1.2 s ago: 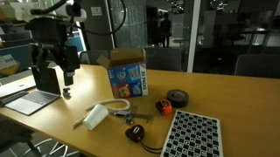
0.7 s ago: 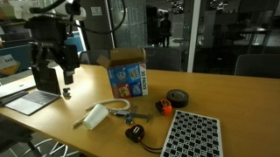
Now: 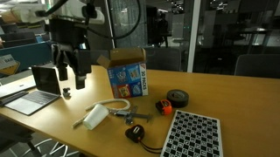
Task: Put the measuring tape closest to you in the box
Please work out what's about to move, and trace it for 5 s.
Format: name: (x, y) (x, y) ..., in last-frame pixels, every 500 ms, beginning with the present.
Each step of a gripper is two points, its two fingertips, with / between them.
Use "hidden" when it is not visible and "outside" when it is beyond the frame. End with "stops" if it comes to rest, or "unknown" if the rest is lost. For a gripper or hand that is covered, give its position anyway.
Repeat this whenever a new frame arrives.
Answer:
black measuring tape with strap: (135, 133) (135, 133) (135, 133) (135, 133) (135, 134) (136, 133) (139, 121) (144, 91) (139, 55) (127, 42) (125, 56)
gripper: (80, 88)/(64, 81) (107, 96)/(99, 84) (118, 117)/(118, 104) (128, 134)/(125, 119) (140, 142)/(131, 129) (143, 139)/(133, 129) (144, 135)/(134, 125) (154, 97)/(144, 91) (147, 50)/(138, 48) (132, 42)/(125, 38) (126, 54)/(120, 49)

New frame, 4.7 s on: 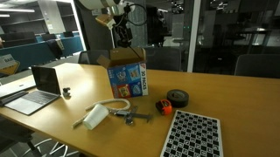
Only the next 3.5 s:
black measuring tape with strap: (124, 43) (126, 61) hidden hidden hidden hidden hidden hidden
gripper: (129, 45)/(123, 41) (127, 57)/(120, 51) (128, 58)/(120, 53) (134, 38)/(124, 39) (135, 23)/(123, 28) (122, 47)/(115, 50) (109, 84)/(100, 78) (103, 102)/(90, 90)

